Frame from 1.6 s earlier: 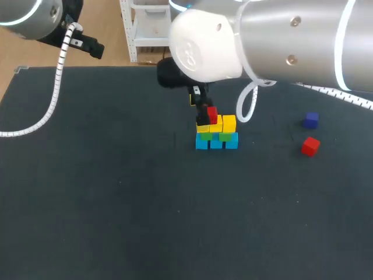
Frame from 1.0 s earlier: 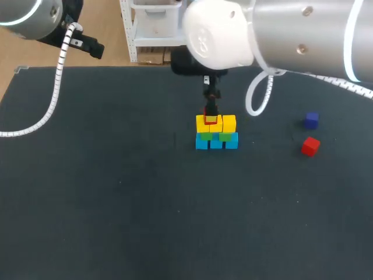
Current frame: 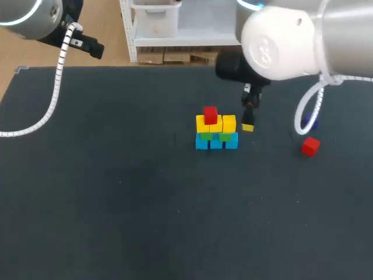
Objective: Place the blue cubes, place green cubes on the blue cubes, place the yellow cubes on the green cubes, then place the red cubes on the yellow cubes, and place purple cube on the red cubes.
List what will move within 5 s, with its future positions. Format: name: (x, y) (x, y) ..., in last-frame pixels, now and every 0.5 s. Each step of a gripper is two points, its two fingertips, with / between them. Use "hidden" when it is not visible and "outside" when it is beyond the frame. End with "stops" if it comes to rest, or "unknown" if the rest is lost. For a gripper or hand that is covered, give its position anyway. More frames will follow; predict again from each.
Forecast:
red cube: (311, 146) (311, 146) (311, 146) (311, 146) (311, 146) (311, 146) (310, 149) (300, 136) (278, 113) (256, 100) (242, 103)
robot's right gripper: (248, 128)/(254, 104) (276, 146)/(285, 122) (297, 163)/(312, 141) (304, 160)/(320, 138) (301, 156)/(315, 134) (305, 157)/(317, 140) (308, 152)/(313, 145) (300, 140)/(303, 132) (280, 114)/(279, 105) (257, 102)/(256, 92) (240, 104)/(239, 95)

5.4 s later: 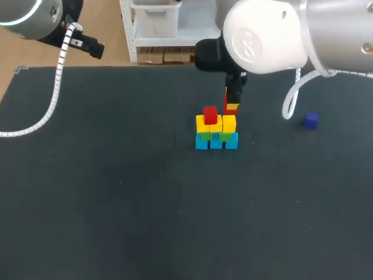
red cube: (231, 106) (227, 108) (224, 110) (223, 112) (224, 111) (224, 112) stops
robot's right gripper: (232, 107)/(231, 98) (229, 111)/(228, 103) (226, 112)/(224, 104) (224, 114)/(222, 106) (226, 113)/(224, 104) (226, 114)/(224, 106) (225, 115)/(223, 107) (224, 116)/(222, 108) (224, 118)/(221, 103) (242, 111)/(245, 88) (270, 115)/(280, 93)

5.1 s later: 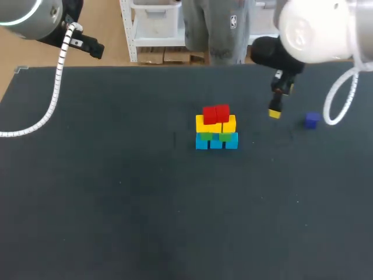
purple cube: (311, 120) (311, 120) (311, 120) (311, 120) (310, 122) (304, 121) (292, 106) (272, 91) (251, 81) (233, 81) (224, 88)
robot's right gripper: (276, 116)/(286, 94) (299, 122)/(310, 104) (308, 125)/(318, 108) (310, 129)/(319, 113) (311, 130)/(316, 120) (310, 127)/(313, 121) (299, 107)/(300, 100) (280, 90)/(280, 82) (259, 83)/(258, 74) (240, 81)/(238, 72) (227, 88)/(225, 80)

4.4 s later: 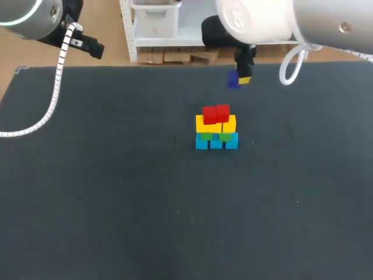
purple cube: (234, 79) (226, 87) (218, 94) (216, 98) (217, 101) (217, 104) stops
robot's right gripper: (244, 81)/(242, 73) (229, 87)/(226, 78) (226, 96)/(223, 87) (224, 101)/(222, 92) (226, 105)/(223, 96) (225, 107)/(223, 98) (225, 107)/(223, 98) (225, 107)/(222, 98) (225, 108)/(221, 96) (222, 108)/(219, 98) (222, 107)/(219, 98)

